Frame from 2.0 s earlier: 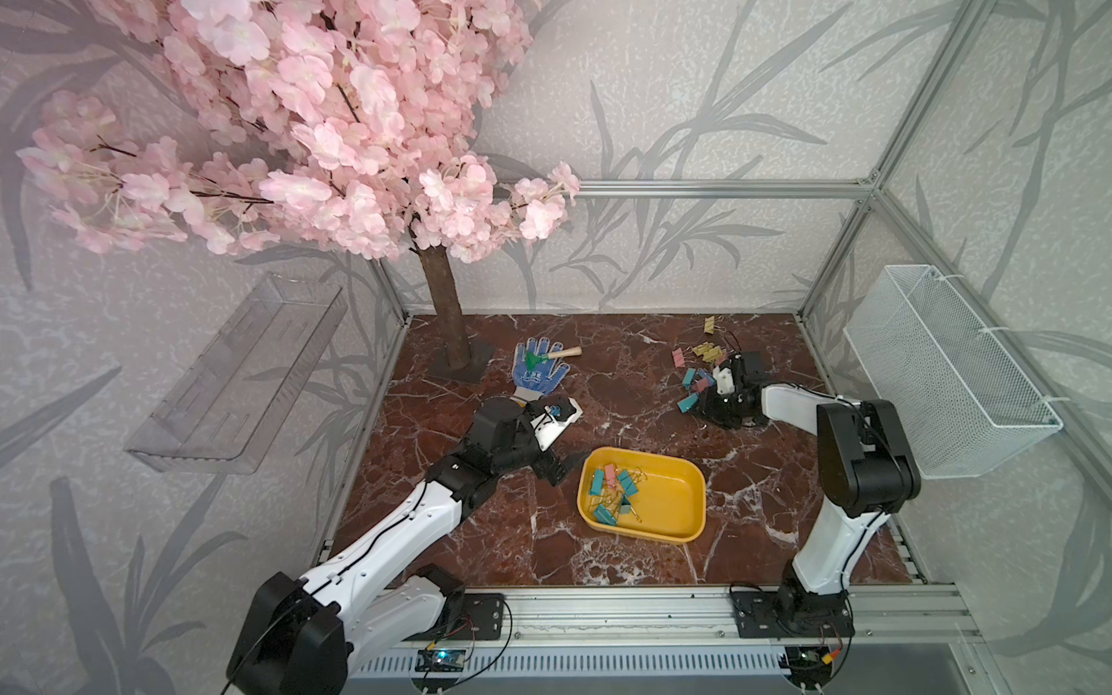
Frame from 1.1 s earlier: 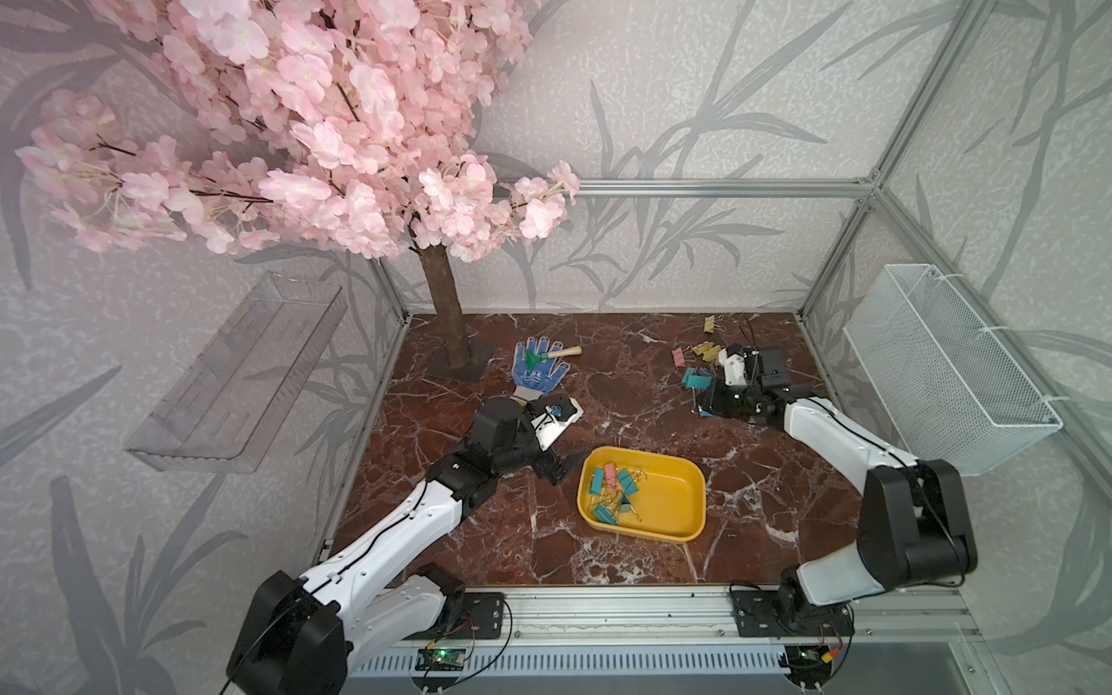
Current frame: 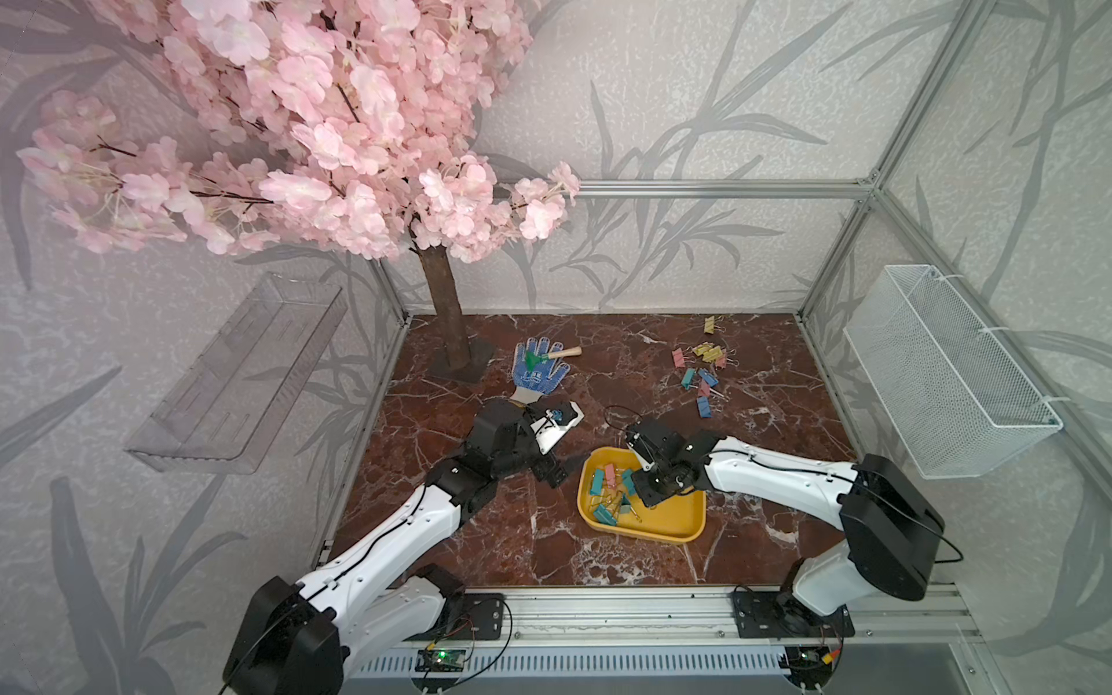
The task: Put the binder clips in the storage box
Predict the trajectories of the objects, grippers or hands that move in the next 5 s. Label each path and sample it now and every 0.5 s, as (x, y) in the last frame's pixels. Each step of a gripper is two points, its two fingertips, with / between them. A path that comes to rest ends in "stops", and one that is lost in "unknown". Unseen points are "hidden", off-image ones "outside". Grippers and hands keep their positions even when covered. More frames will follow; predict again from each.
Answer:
blue binder clip: (704, 407) hidden (704, 407) (704, 407) (707, 409) (693, 435) (661, 479) (645, 511) (645, 520) stops
robot's right gripper: (643, 491)/(649, 488) (652, 439)/(667, 436) (711, 392)/(725, 402) (708, 394)/(715, 400) (711, 408)/(712, 409) (722, 404)/(723, 405) (659, 481)/(660, 482) (649, 493)/(652, 493) (666, 422)/(679, 424) (684, 366)/(698, 371) (689, 366)/(697, 369)

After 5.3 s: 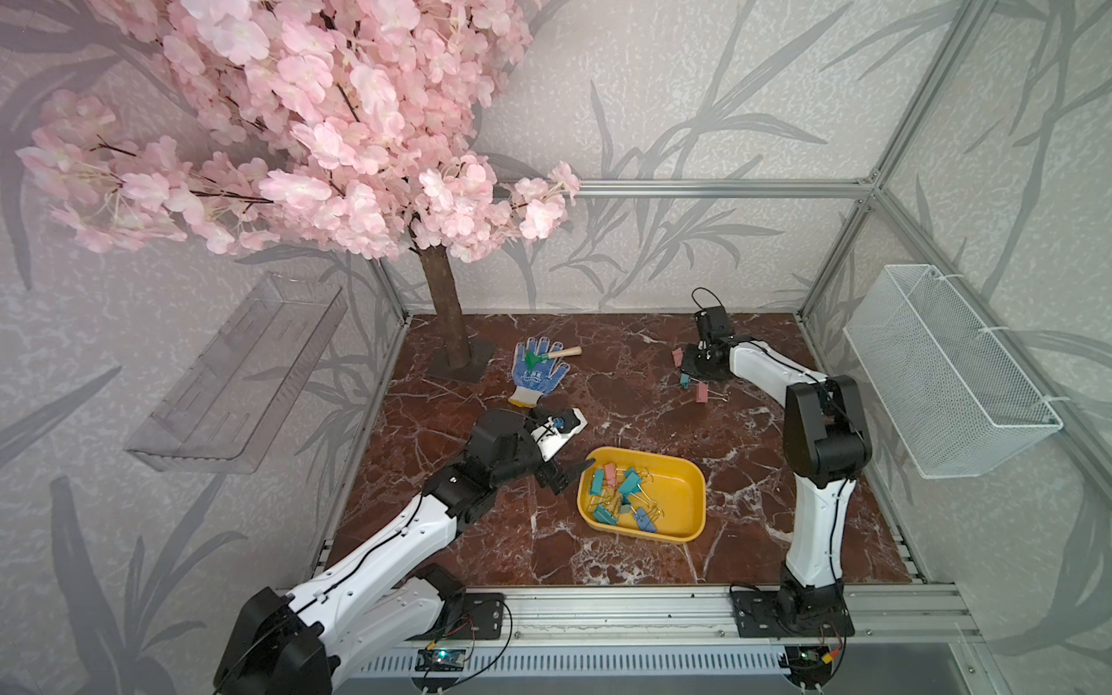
teal binder clip: (685, 379) (678, 400) (662, 465) (652, 503) stops
pink binder clip: (702, 393) hidden (709, 419) (709, 419) (709, 419) (709, 419) (709, 419) (709, 419) hidden hidden hidden
pink binder clip: (678, 358) (678, 358) (678, 358) (678, 358) (678, 358) (678, 358) (676, 358) (671, 348) (651, 369) (656, 372) (657, 378)
robot's left gripper: (567, 418)/(593, 461) (568, 420)/(594, 464) (570, 421)/(595, 467) (570, 423)/(594, 469) (570, 423)/(594, 468) (571, 423)/(595, 469) (570, 422)/(594, 468) (576, 400)/(615, 432) (632, 402)/(660, 408) (653, 392)/(676, 398) (665, 387)/(667, 387)
robot's right gripper: (693, 368)/(694, 368) (697, 378)/(697, 378) (675, 473)/(676, 473) (648, 492)/(660, 493) (682, 367)/(698, 373) (679, 346)/(694, 354) (682, 342)/(683, 342) (689, 335)/(689, 336) (675, 359)/(675, 359) (681, 364)/(681, 364) (683, 371)/(682, 372)

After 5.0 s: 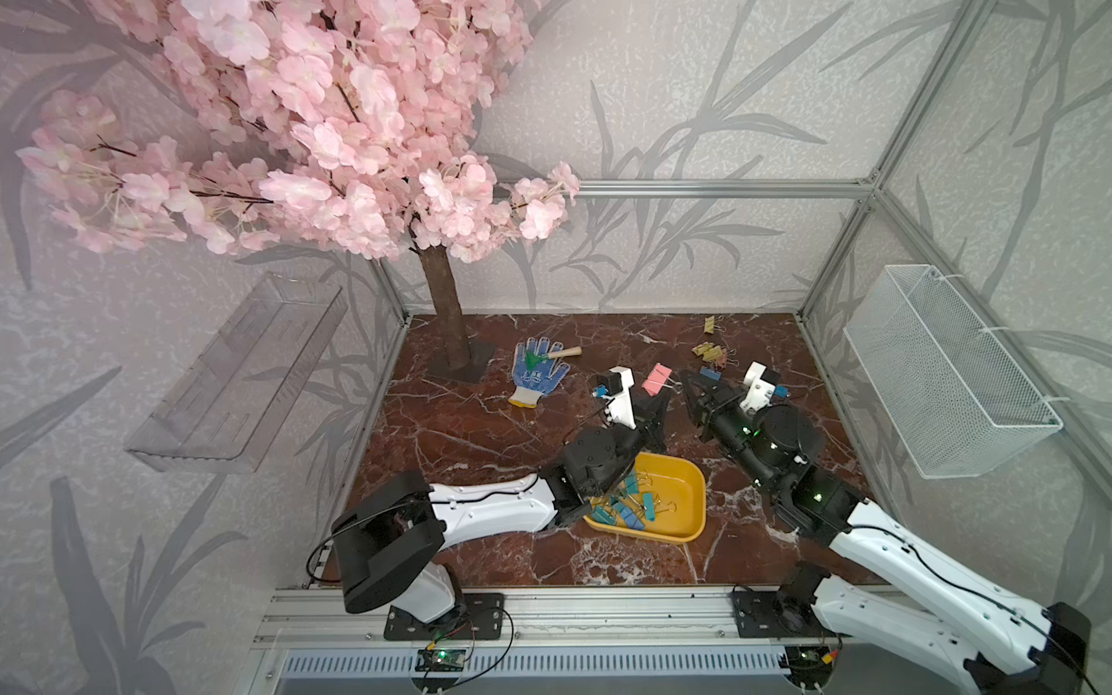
pink binder clip: (657, 379) (650, 400) hidden hidden (629, 495) stops
robot's left gripper: (665, 388)/(667, 389) (651, 436)/(653, 437) (627, 492)/(630, 494) (619, 438)/(634, 447) (510, 361)/(554, 370) (539, 369)/(577, 386) (543, 367)/(580, 385) stops
robot's right gripper: (683, 371)/(683, 373) (717, 356)/(730, 381) (693, 394)/(711, 418) (698, 384)/(728, 408) (703, 415)/(743, 434) (690, 419)/(729, 432) (696, 418)/(718, 427) (702, 419)/(723, 427) (661, 449)/(685, 456) (650, 488)/(673, 491) (645, 474)/(680, 478)

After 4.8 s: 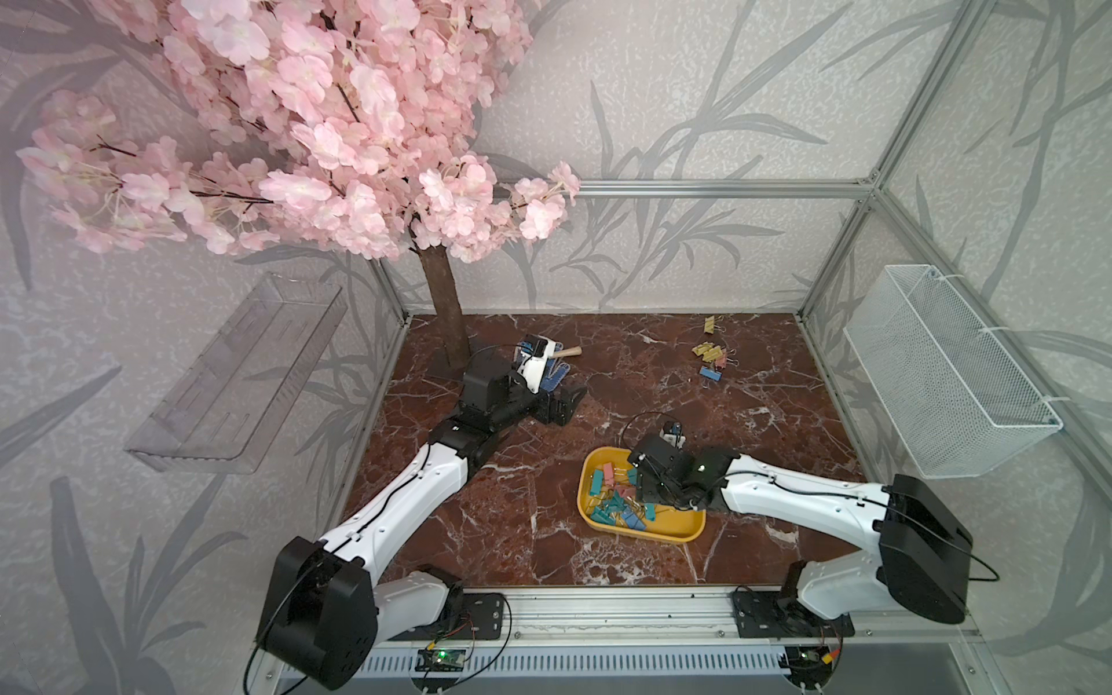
blue binder clip: (711, 374) (711, 374) (711, 374) hidden hidden (698, 408) (670, 475) (666, 497) stops
robot's left gripper: (548, 370)/(585, 389) (561, 374)/(596, 397) (571, 380)/(604, 406) (573, 381)/(606, 408) (573, 381)/(606, 408) (574, 382)/(608, 409) (574, 382)/(607, 411) (574, 382)/(608, 411) (577, 384)/(610, 413) (587, 390)/(618, 421) (588, 391)/(619, 423)
robot's right gripper: (641, 484)/(674, 488) (688, 392)/(721, 405) (702, 368)/(718, 389) (701, 365)/(704, 376) (708, 386)/(708, 387) (703, 402)/(703, 402) (672, 508)/(673, 508) (666, 512)/(678, 513) (692, 413)/(706, 416) (716, 360)/(726, 370) (715, 338)/(725, 350)

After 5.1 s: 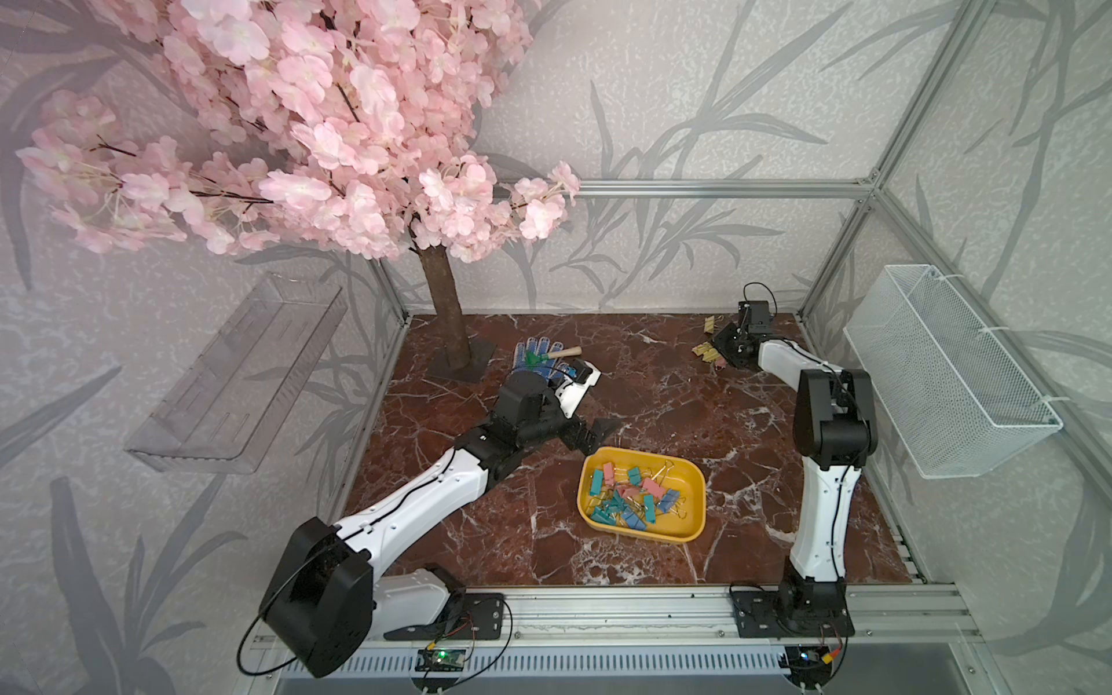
yellow binder clip: (711, 356) (707, 355) (709, 361) (708, 371) (698, 376) (680, 384) (679, 384) (679, 384) hidden hidden hidden
robot's right gripper: (714, 338)/(725, 350) (711, 346)/(717, 352) (712, 354)/(718, 360) (710, 362)/(717, 370) (709, 355)/(715, 361) (705, 356)/(711, 362) (680, 373)/(696, 376) (667, 377)/(685, 369) (677, 383)/(682, 380) (688, 389)/(689, 389) (690, 455)/(691, 455)

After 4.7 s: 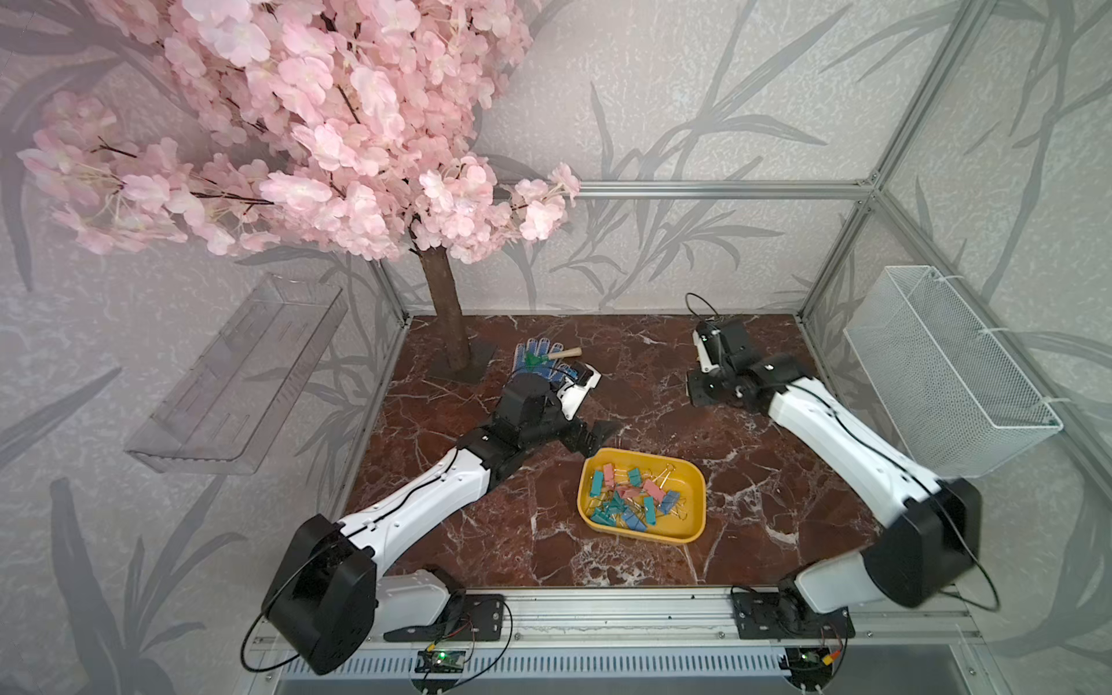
pink binder clip: hidden hidden (725, 379) (725, 379) (725, 379) (722, 382) (720, 385) (736, 376) (715, 426) (686, 488) (671, 490)
robot's right gripper: (697, 386)/(698, 386) (688, 479)/(689, 479) (672, 484)/(673, 484) (668, 473)/(681, 471) (730, 369)/(744, 377) (733, 369)/(743, 379) (731, 376)/(731, 376) (747, 368)/(748, 369) (710, 442)/(711, 442) (679, 469)/(680, 469) (658, 468)/(665, 467)

